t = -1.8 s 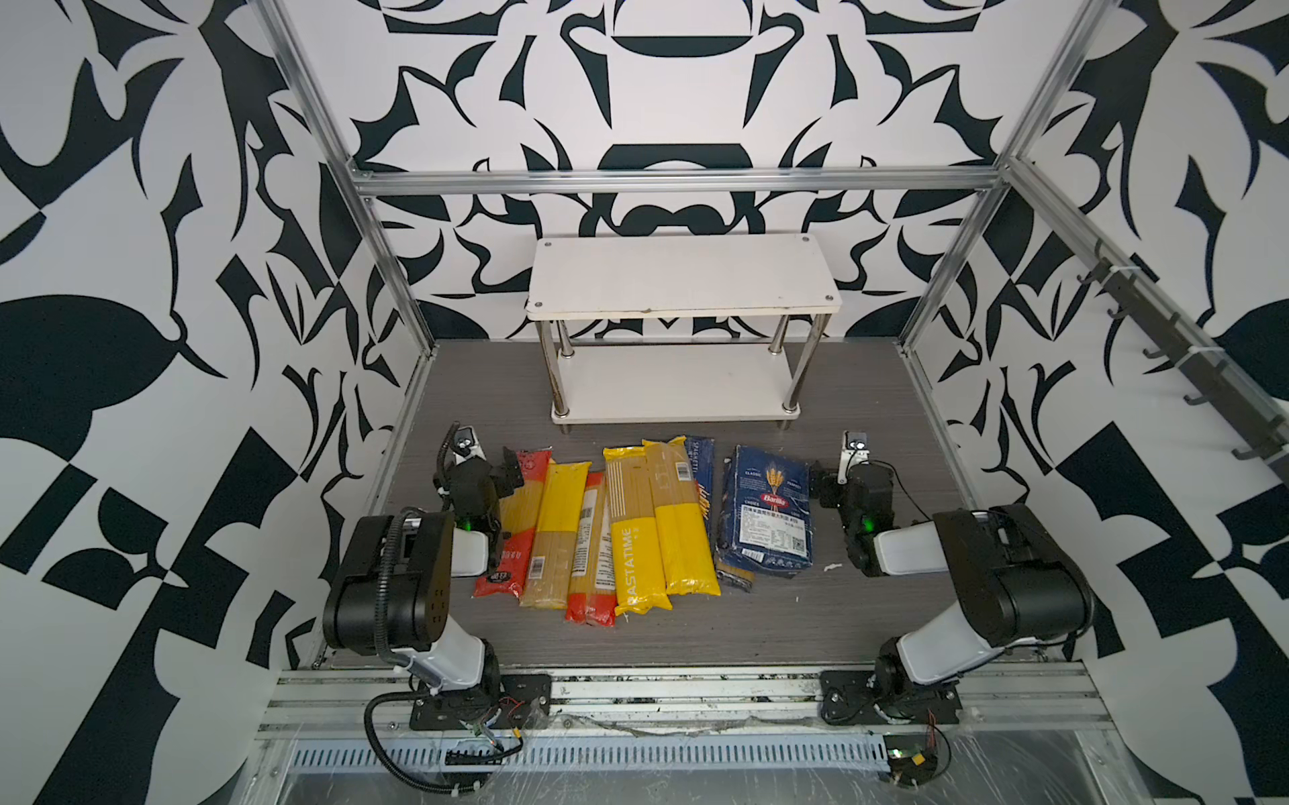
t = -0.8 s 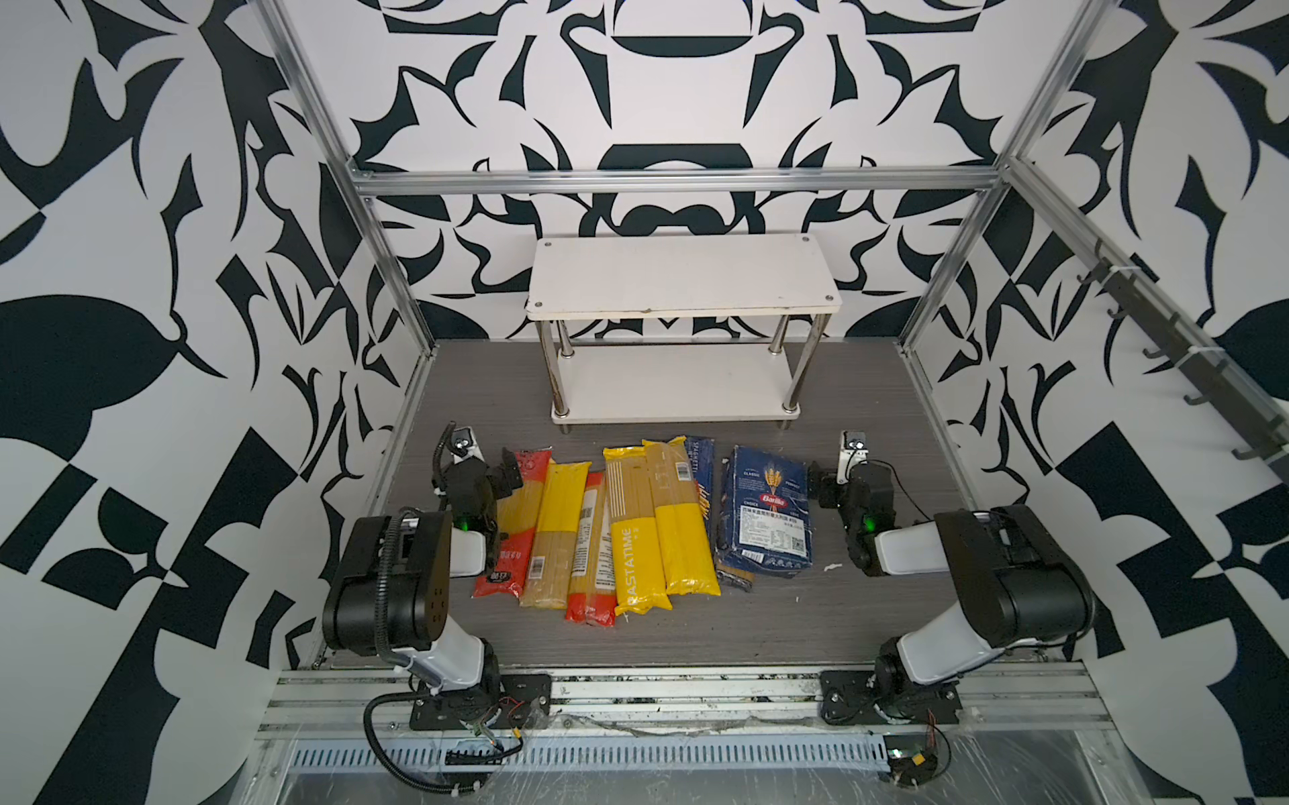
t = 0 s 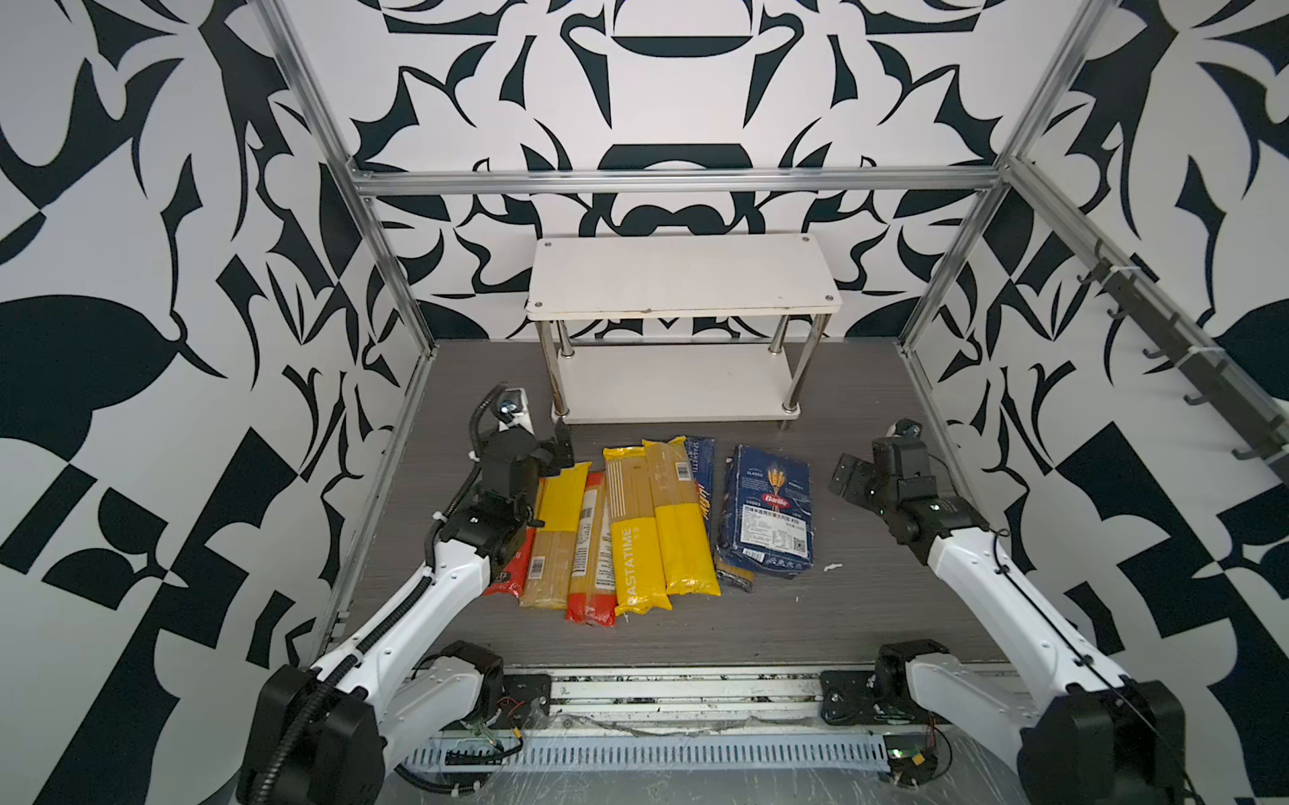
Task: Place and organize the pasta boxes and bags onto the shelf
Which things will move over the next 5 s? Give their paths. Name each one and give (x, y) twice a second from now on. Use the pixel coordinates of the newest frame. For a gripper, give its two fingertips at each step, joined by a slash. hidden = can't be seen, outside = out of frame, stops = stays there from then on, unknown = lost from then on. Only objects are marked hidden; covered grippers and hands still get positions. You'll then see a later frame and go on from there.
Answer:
robot's left gripper: (503, 426)/(560, 420) (564, 465)/(622, 470) (612, 471)/(668, 478) (658, 456)/(714, 462) (692, 465)/(738, 470) (702, 489)/(736, 492) (715, 493)/(735, 494) (719, 492)/(730, 492) stops
robot's right gripper: (840, 469)/(893, 490) (848, 492)/(906, 514) (798, 509)/(844, 530) (772, 529)/(808, 553) (767, 527)/(801, 553) (761, 526)/(793, 553) (769, 532)/(804, 558) (761, 531)/(791, 559) (758, 526)/(784, 552) stops

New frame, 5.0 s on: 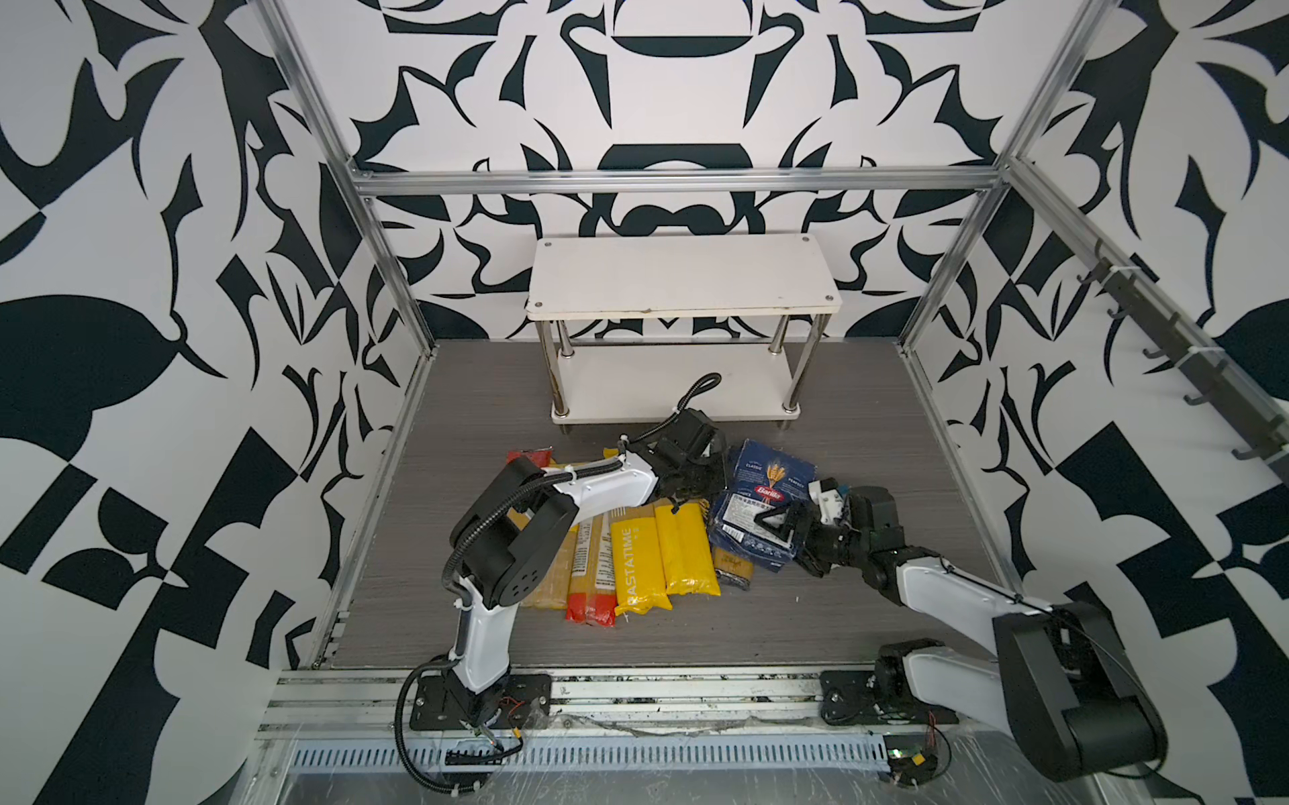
large blue Barilla pasta bag: (763, 505) (763, 503) (761, 497) (756, 490) (750, 484) (735, 472) (687, 428) (638, 384) (608, 313) (602, 266) (622, 264)
robot's left gripper: (727, 487)/(734, 485) (729, 487)/(736, 486) (708, 500)/(735, 493) (691, 506)/(716, 500) (698, 505)/(724, 498) (608, 473)/(660, 463) (536, 478)/(592, 464) (527, 480)/(582, 466) (521, 479)/(577, 465) (526, 475)/(581, 461) (533, 470)/(588, 456)
robot's right gripper: (756, 519)/(778, 546) (756, 517)/(777, 544) (762, 511)/(775, 529) (759, 503)/(771, 519) (759, 496)/(768, 508) (762, 488)/(769, 500) (734, 445)/(742, 455) (659, 394)/(671, 402) (615, 320)/(628, 329) (628, 278)/(639, 289) (638, 261)/(655, 279)

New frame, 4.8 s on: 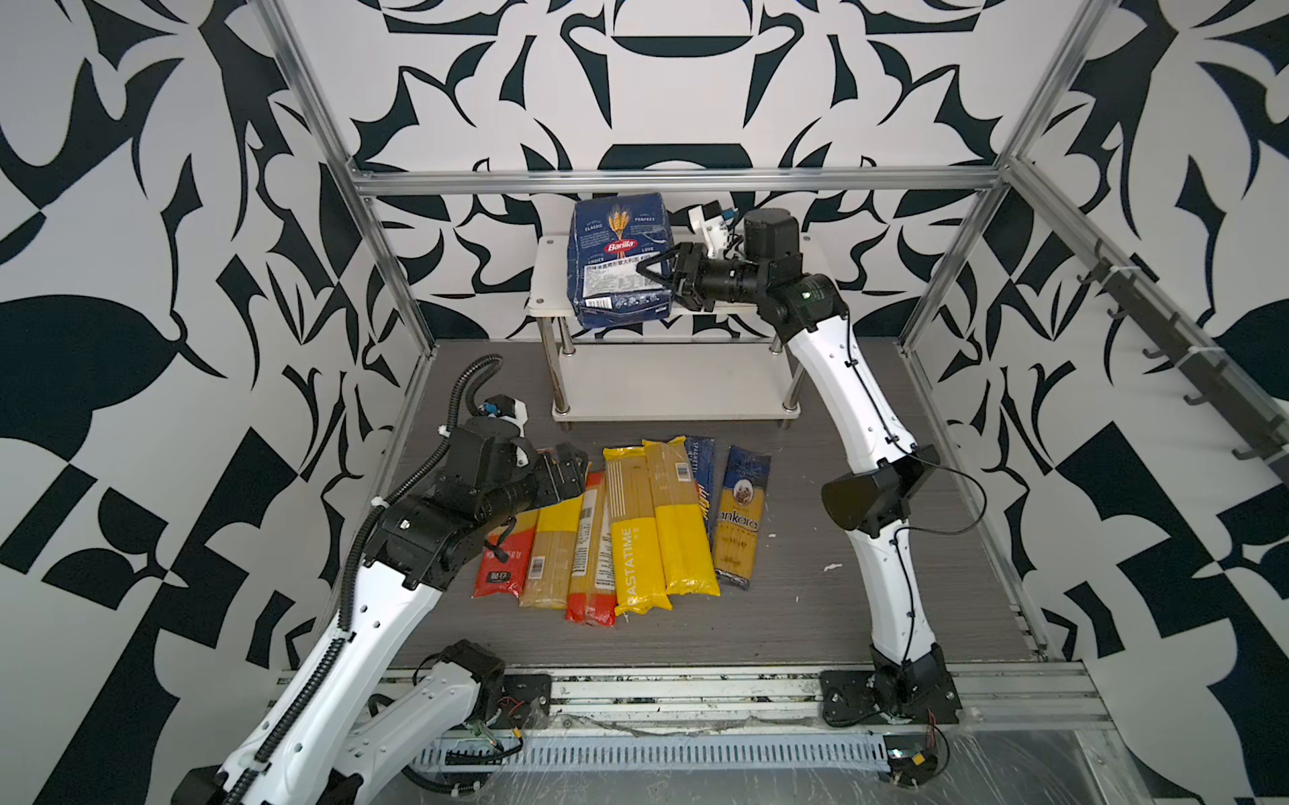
robot's left gripper: (531, 471)/(586, 458) (534, 468)/(589, 454) (537, 459)/(591, 445) (536, 457)/(591, 444) (532, 457)/(587, 445) (528, 462)/(584, 450) (516, 477)/(570, 462) (523, 529)/(574, 510) (554, 566)/(599, 547) (574, 558)/(620, 544) (568, 556)/(614, 544)
robot's right gripper: (638, 266)/(651, 280) (646, 263)/(666, 280) (670, 255)/(695, 268) (651, 268)/(678, 278) (629, 271)/(654, 281) (625, 265)/(652, 276) (687, 349)/(722, 350) (710, 536)/(750, 532) (699, 548)/(739, 544) (671, 557)/(712, 548) (665, 559)/(703, 550)

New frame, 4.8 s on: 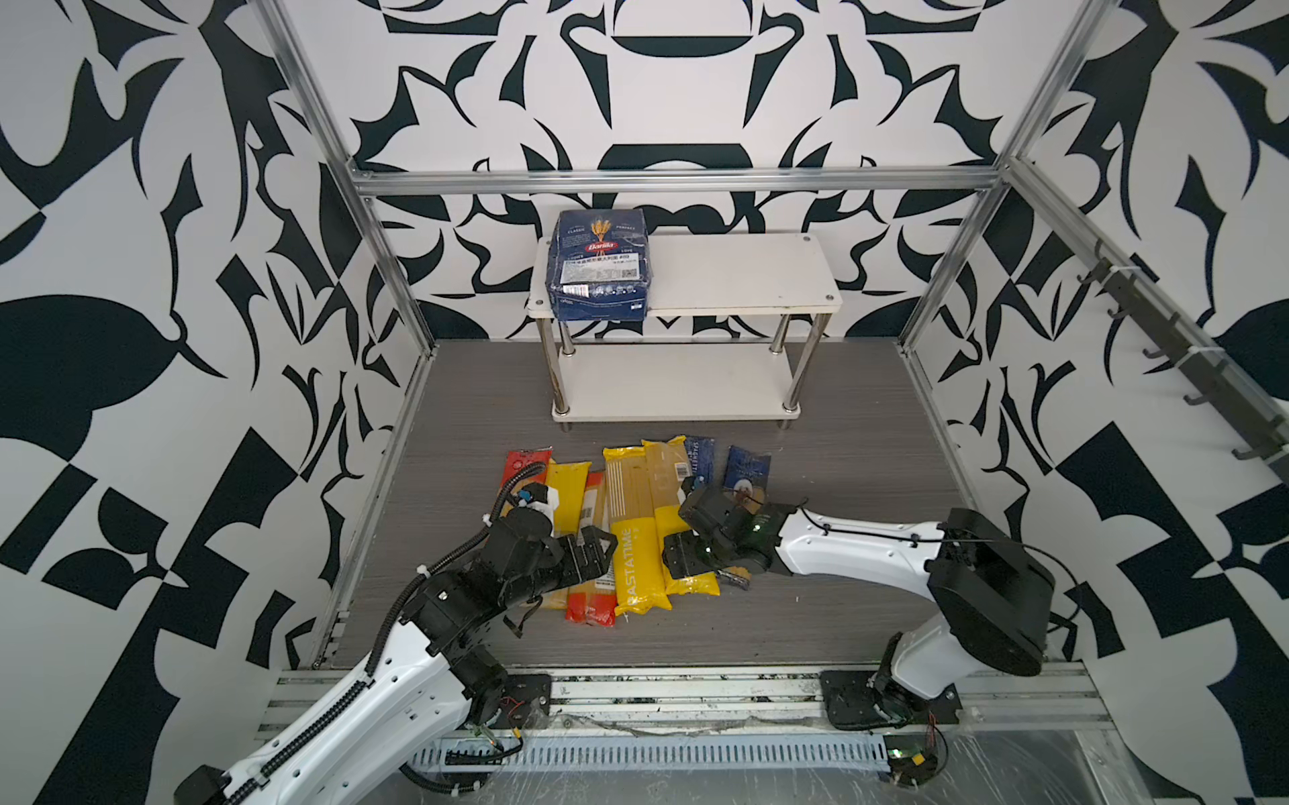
yellow spaghetti bag with barcode: (681, 517) (679, 511) (682, 520) (695, 530) (735, 519) (739, 449) (739, 342) (707, 273) (697, 273) (692, 277) (685, 277)
robot's left gripper: (571, 554)/(616, 541) (564, 558)/(611, 546) (558, 559)/(606, 547) (565, 540)/(616, 529) (574, 508)/(627, 498) (583, 493)/(637, 487) (595, 488)/(647, 486) (593, 485)/(646, 485) (586, 485)/(639, 486) (576, 491)/(629, 492) (569, 490)/(624, 493)
robot's right gripper: (664, 560)/(704, 550) (677, 554)/(697, 550) (682, 558)/(697, 556) (697, 576)/(710, 574) (742, 570)/(755, 568) (751, 511)/(765, 507) (731, 392)/(748, 390) (697, 311)/(712, 311) (696, 293)/(718, 297) (681, 283)/(706, 289) (682, 279)/(706, 287)

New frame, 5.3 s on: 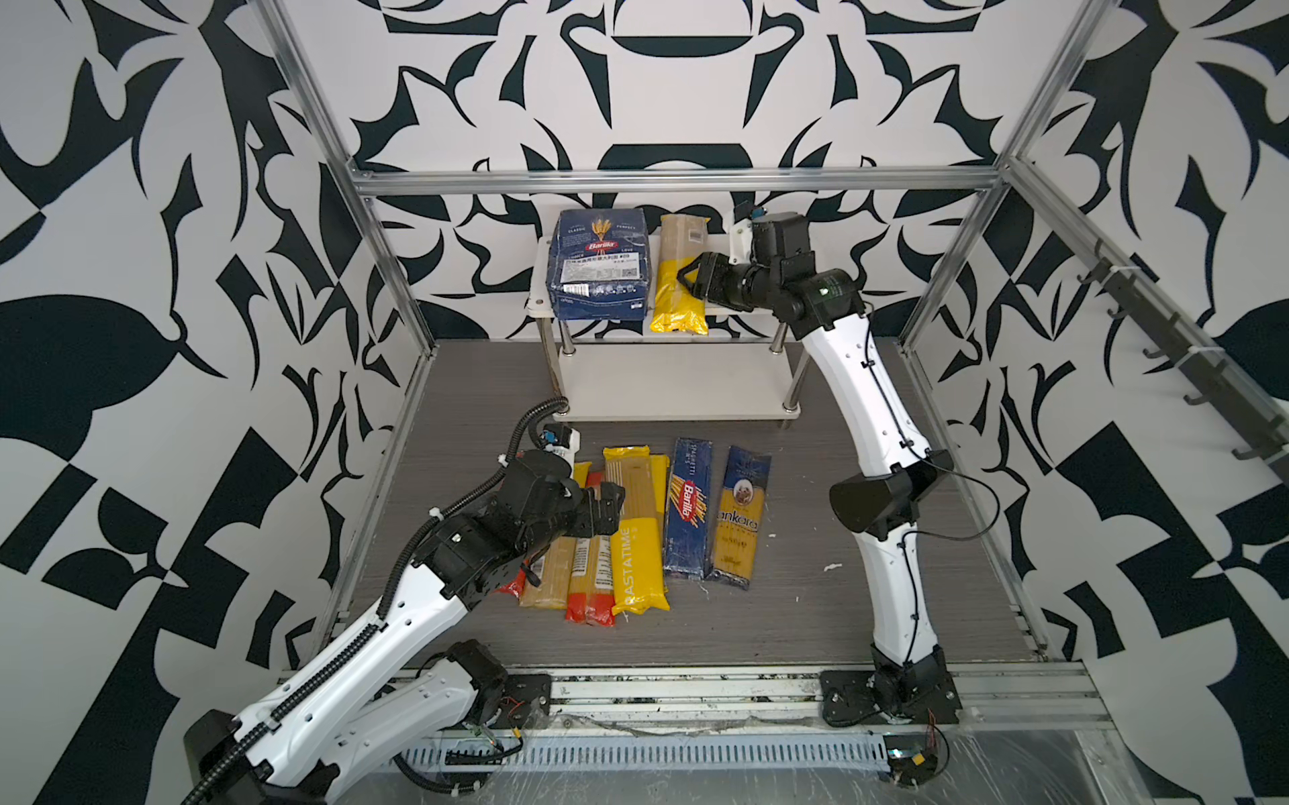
robot's left gripper: (569, 489)/(624, 493) (564, 487)/(620, 490) (542, 518)/(598, 514) (524, 537)/(578, 525) (519, 552)/(570, 535) stops
robot's right gripper: (675, 275)/(698, 283) (687, 276)/(717, 282) (700, 411)/(734, 407) (668, 539)/(702, 528) (624, 559)/(658, 548) (610, 560)/(646, 549) (598, 567)/(647, 553) (620, 580)/(669, 561) (593, 574)/(644, 554) (613, 564)/(638, 555) (641, 565)/(657, 563)

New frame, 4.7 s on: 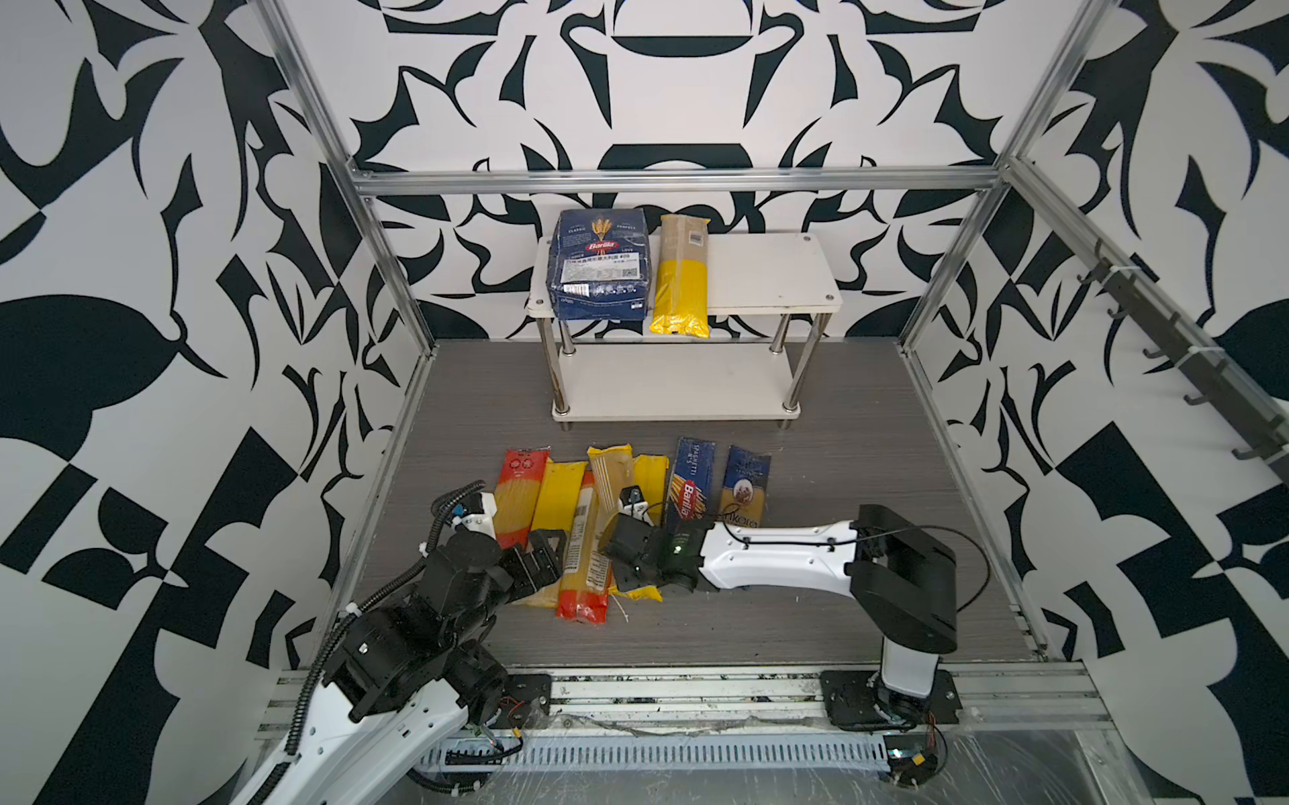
yellow Pastatime spaghetti bag: (622, 523) (671, 531) (753, 520) (798, 471) (784, 402) (770, 333) (757, 277) (747, 275) (737, 272) stops
robot's left gripper: (515, 553)/(565, 536) (523, 546)/(575, 528) (560, 512)/(611, 495) (576, 484)/(629, 470) (584, 475)/(637, 464) (587, 469)/(639, 461) (585, 468)/(638, 462) (583, 468)/(637, 463) (577, 466)/(631, 461) (554, 477)/(610, 470) (543, 498)/(597, 488)
robot's right gripper: (621, 562)/(639, 558) (673, 566)/(687, 565) (757, 555)/(770, 555) (795, 517)/(808, 515) (767, 420)/(783, 417) (760, 343)/(775, 345) (747, 299)/(760, 303) (733, 285)/(750, 292) (724, 274)/(756, 288) (759, 294)/(795, 308) (770, 438)/(806, 448)

